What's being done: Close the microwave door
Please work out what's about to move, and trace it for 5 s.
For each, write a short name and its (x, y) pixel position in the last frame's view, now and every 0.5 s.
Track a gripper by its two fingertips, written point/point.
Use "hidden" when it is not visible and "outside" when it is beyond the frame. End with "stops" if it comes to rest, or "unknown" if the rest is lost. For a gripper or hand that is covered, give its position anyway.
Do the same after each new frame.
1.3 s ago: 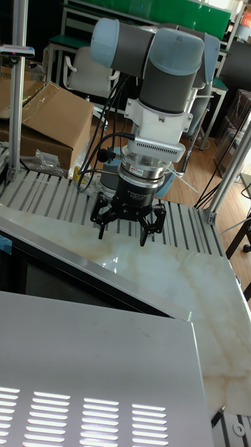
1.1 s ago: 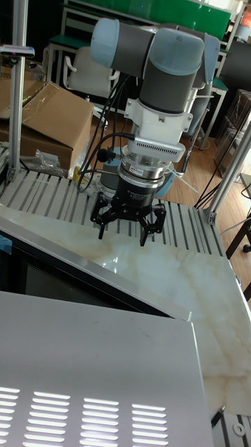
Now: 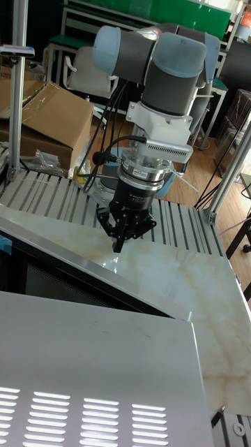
black two-finger gripper: (115, 251)/(118, 252) (115, 252)/(119, 253) (115, 253)/(119, 253) (114, 254)/(118, 255) (110, 260)/(113, 260) (105, 265)/(108, 266) (101, 266)/(105, 267) (97, 267)/(101, 268) (94, 272)/(98, 273) (91, 279)/(95, 280) (87, 283)/(91, 284)

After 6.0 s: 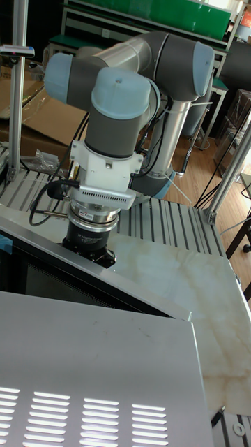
silver and black microwave door: (71, 277) (71, 277) (70, 278) (70, 279) (70, 279) (70, 280) (72, 285) (73, 289) (76, 291) (79, 294) (81, 295)
black two-finger gripper: (76, 287)/(80, 288) (72, 291)/(76, 292) (69, 294)/(72, 295) (69, 296)/(72, 297) (73, 297)/(76, 298) (74, 299)/(77, 299) (69, 303)/(72, 303) (64, 307)/(67, 308) (60, 310)/(64, 310) (55, 313)/(59, 314) (53, 315)/(57, 316)

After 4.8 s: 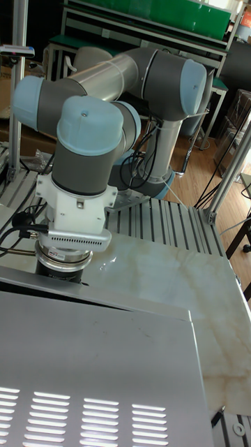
silver and black microwave door: (81, 295) (83, 296) (86, 297) (88, 298) (91, 299) stops
black two-finger gripper: (53, 315)/(56, 316) (55, 317)/(58, 317) (57, 319)/(61, 319) (59, 319)/(63, 320) (61, 319)/(65, 320) (64, 318)/(68, 319) (72, 312)/(75, 313) (80, 305)/(84, 306) (90, 296)/(94, 297) (95, 289)/(99, 290) (100, 281)/(104, 282)

